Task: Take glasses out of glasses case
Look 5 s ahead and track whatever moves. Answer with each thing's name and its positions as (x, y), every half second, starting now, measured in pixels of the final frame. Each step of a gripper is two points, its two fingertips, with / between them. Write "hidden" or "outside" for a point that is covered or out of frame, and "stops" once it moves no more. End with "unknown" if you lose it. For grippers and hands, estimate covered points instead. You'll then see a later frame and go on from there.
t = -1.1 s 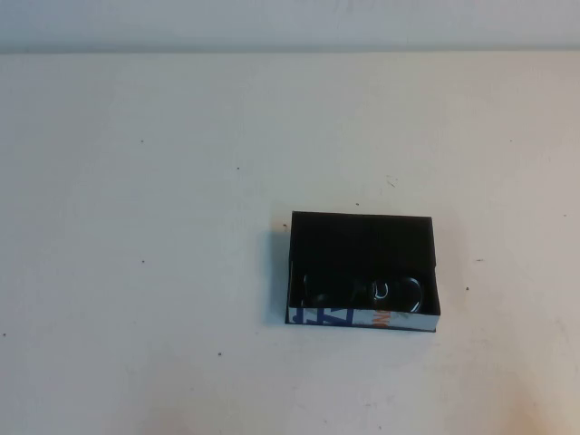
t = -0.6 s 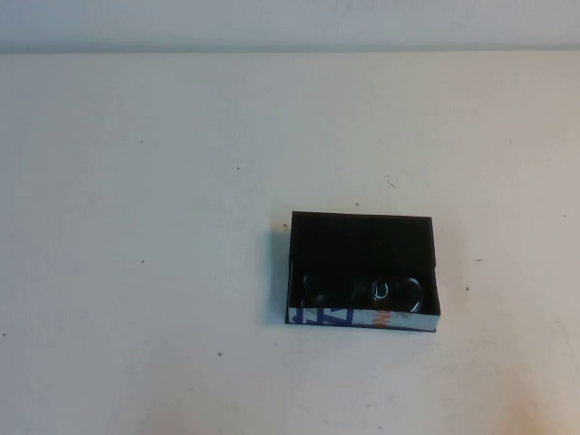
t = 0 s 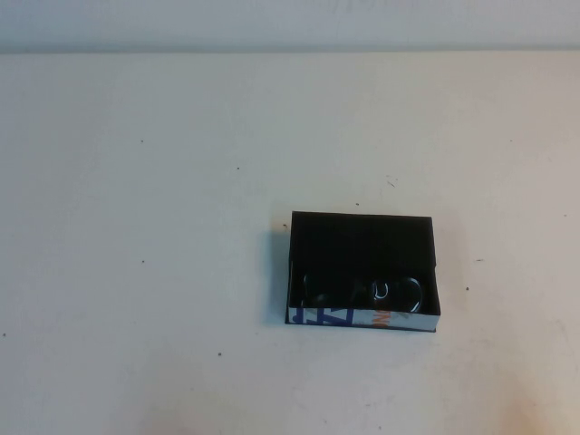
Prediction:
black-framed glasses: (362, 294) (362, 294) (362, 294) (362, 294) (362, 297) (364, 303) (364, 304) (364, 285) (404, 251) (493, 270) (522, 312)
robot's right gripper: outside outside outside (575, 220)/(575, 220) (436, 266)/(436, 266) (371, 299)/(372, 273) (357, 307)/(359, 284) (356, 304)/(357, 297) (370, 208)/(374, 203) (542, 280)/(550, 279) (570, 335)/(578, 336)

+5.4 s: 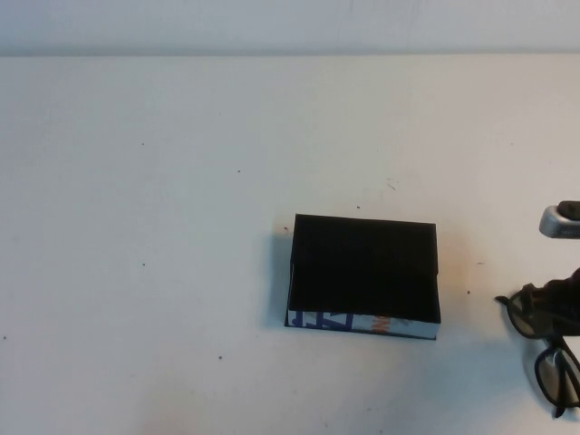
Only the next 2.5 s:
robot's right gripper: (545, 328)/(572, 329) outside outside outside outside outside

